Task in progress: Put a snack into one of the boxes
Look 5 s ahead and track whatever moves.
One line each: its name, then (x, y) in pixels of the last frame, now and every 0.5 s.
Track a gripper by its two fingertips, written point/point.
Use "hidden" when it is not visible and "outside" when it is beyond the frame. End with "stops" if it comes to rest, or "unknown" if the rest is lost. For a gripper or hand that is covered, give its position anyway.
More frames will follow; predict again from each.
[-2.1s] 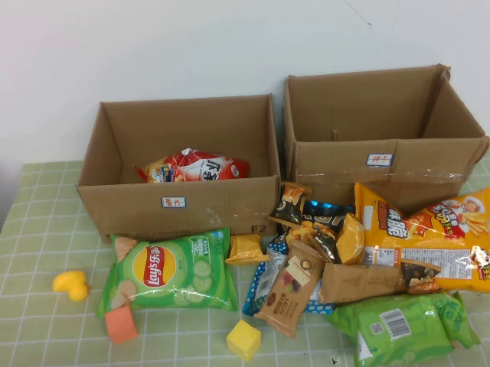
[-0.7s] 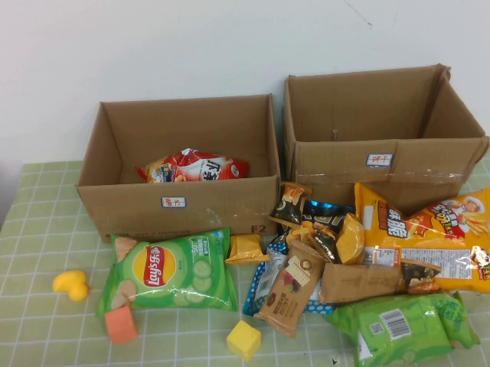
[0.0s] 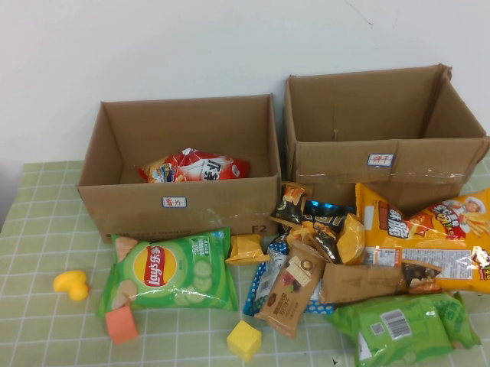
large orange chip bag: (430, 240) (430, 240) (430, 240) (429, 239) (428, 238) (425, 228) (437, 157) (354, 122) (246, 100) (164, 93) (188, 148)
brown wafer packet: (365, 282) (365, 282) (365, 282) (365, 285) (365, 287) (368, 291) (373, 298) stops
small orange and black snack packet: (421, 277) (421, 277) (421, 277) (422, 278) (424, 279) (434, 281) (428, 269) stops
small golden snack packet: (350, 239) (350, 239) (350, 239) (349, 238) (348, 237) (350, 243) (366, 263) (370, 268) stops
robot's right gripper: outside outside outside (467, 210)/outside (445, 226)/(488, 230) (469, 209)/(481, 210) outside outside (256, 7)/(257, 7) (218, 23)/(220, 23) (206, 26)/(226, 25)

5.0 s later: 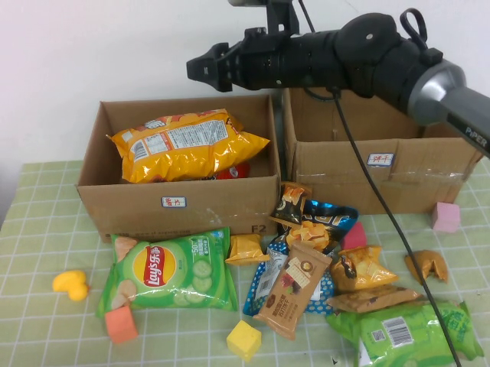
brown wafer packet: (374, 299) (374, 299) (374, 299) (374, 299) (374, 299) (374, 296) (375, 260) (371, 110) hidden hidden hidden
robot's right gripper: (206, 26)/(226, 25) outside (420, 87)/(421, 87) (403, 238)/(404, 237) (336, 284)/(349, 246) (344, 286)/(356, 248) (348, 242)/(352, 234) (354, 33)/(362, 23) (379, 60)/(400, 47) (476, 72)/outside (457, 215)/(457, 215)

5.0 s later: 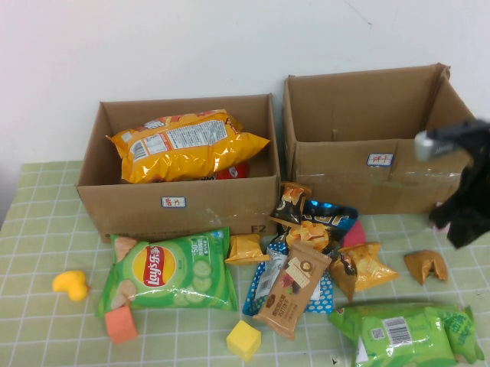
small orange and black snack packet: (426, 266) (426, 266) (429, 245) (438, 145) (422, 81) (381, 147) (375, 151) stops
robot's right gripper: (457, 215)/(457, 215) (411, 244)/(443, 239) (417, 250)/(435, 247) (464, 104)/(471, 102) (441, 49)/(452, 46) (442, 71)/(456, 68) outside outside outside outside outside

